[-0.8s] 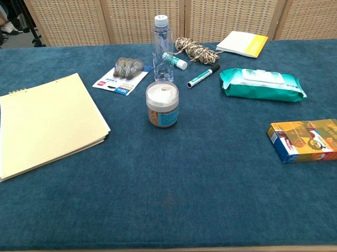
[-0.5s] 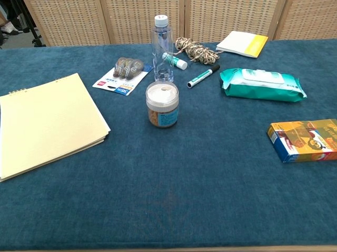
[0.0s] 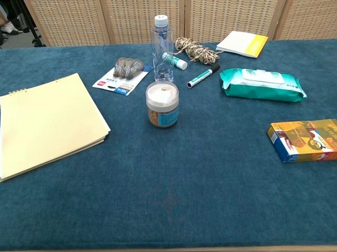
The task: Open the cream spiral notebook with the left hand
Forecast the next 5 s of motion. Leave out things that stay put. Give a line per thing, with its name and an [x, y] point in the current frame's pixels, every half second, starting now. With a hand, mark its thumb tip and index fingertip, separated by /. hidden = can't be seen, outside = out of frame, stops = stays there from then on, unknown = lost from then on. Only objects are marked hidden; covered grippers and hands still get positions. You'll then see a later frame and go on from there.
cream spiral notebook: [48, 121] [48, 121] [48, 121] [48, 121] [49, 121] [50, 120] [50, 119] [49, 119] [42, 133] [37, 143] [33, 131]
left robot hand: outside outside [0, 178]/[20, 139] [0, 181]/[24, 142] [1, 179]/[26, 140] [3, 175]/[25, 142] [6, 167]/[19, 150] [4, 161]/[10, 155] [2, 172]/[4, 167] [0, 180]/[0, 173] outside

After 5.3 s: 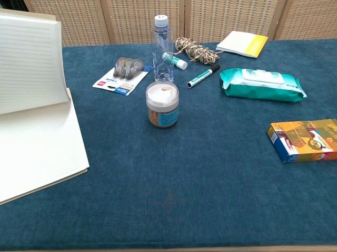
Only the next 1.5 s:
cream spiral notebook: [31, 118] [28, 112] [28, 121] [28, 121]

